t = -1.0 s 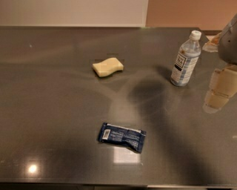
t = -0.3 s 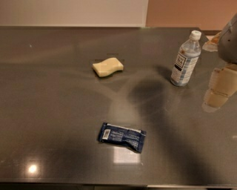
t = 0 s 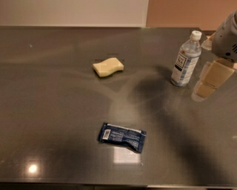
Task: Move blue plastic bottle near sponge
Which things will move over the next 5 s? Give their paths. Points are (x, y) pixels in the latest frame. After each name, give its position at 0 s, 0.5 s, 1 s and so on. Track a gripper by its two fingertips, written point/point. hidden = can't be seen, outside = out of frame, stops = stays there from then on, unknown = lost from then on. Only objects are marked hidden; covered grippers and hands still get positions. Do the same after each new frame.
clear plastic bottle with blue label: (186, 60) (186, 60) (186, 60) (186, 60) (186, 60) (186, 60) (184, 59) (182, 56) (179, 54) (162, 50) (147, 47)
robot gripper: (196, 98)/(201, 46) (187, 90)/(194, 48) (183, 83)/(190, 50) (181, 77)/(189, 49) (180, 72)/(187, 49) (175, 68)/(185, 48) (173, 63)/(182, 46) (171, 58)/(178, 45) (170, 53)/(175, 43) (154, 50)/(160, 40) (139, 47)/(144, 38)

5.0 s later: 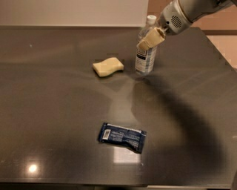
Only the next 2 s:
clear plastic bottle with blue label: (147, 47) (140, 49) (133, 51) (132, 53) (133, 55)
robot gripper: (139, 47)/(144, 38) (133, 50)/(137, 40) (127, 52)/(131, 42) (125, 54)/(130, 43) (125, 57)/(129, 44)

